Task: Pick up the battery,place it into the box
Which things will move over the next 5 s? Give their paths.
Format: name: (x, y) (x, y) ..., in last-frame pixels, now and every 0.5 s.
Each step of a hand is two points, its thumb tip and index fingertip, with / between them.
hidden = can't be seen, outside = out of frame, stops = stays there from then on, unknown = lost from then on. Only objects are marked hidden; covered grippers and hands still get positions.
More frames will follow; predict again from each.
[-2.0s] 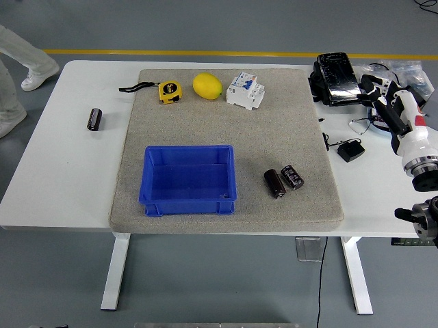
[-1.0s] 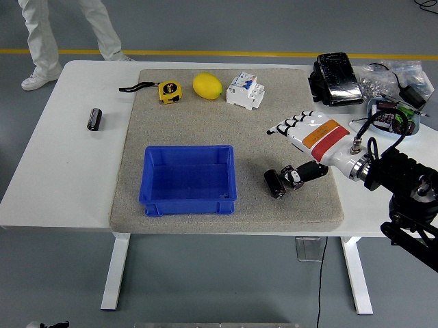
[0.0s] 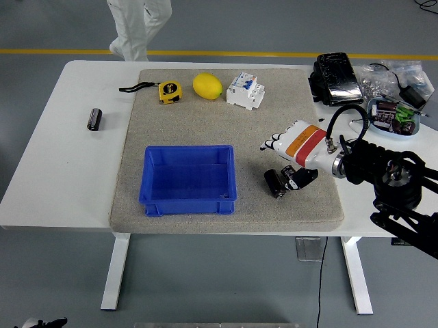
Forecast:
black cylindrical battery: (274, 183) (274, 183) (274, 183) (274, 183) (274, 183) (275, 183) (275, 184) (271, 181) (245, 169) (200, 168) (198, 182)
right robot hand: (282, 188)/(261, 148) (284, 192)/(262, 154) (281, 199)/(258, 164) (279, 201)/(257, 168) (281, 200)/(259, 169) (281, 201)/(262, 171) (282, 201)/(264, 171) (278, 198)/(259, 167) (253, 187)/(233, 155) (210, 180)/(183, 147) (228, 173)/(195, 139)

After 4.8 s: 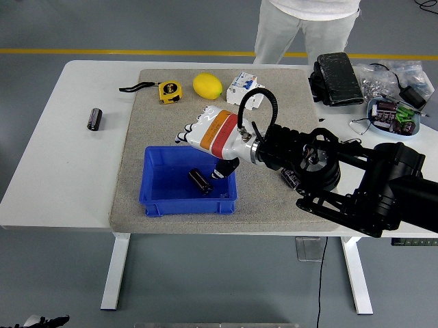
black cylindrical battery: (201, 181) (195, 185) (198, 184) (198, 184) (198, 184) (199, 184) (197, 184) (199, 184) (198, 184) (190, 187) (176, 190)
black battery with white print: (292, 177) (292, 177) (292, 177) (292, 177) (292, 177) (293, 177) (293, 176) (285, 169) (236, 160) (210, 173) (213, 184)
right robot hand: (212, 176)/(177, 141) (252, 169)/(223, 134) (283, 184)/(258, 152) (295, 192)/(274, 161) (297, 194)/(279, 163) (298, 193)/(282, 164) (299, 190)/(282, 163) (292, 182)/(275, 155) (244, 174)/(225, 146) (218, 175)/(191, 143) (230, 164)/(202, 128)

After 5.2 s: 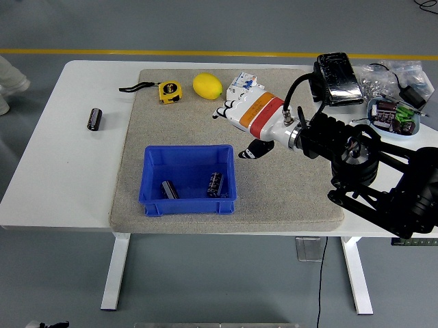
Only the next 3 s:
right robot hand: (239, 156)/(214, 117) (298, 135)/(285, 92) (319, 144)/(318, 102) (319, 149)/(320, 106) (315, 153)/(318, 111) (309, 156)/(315, 119) (301, 149)/(310, 121)

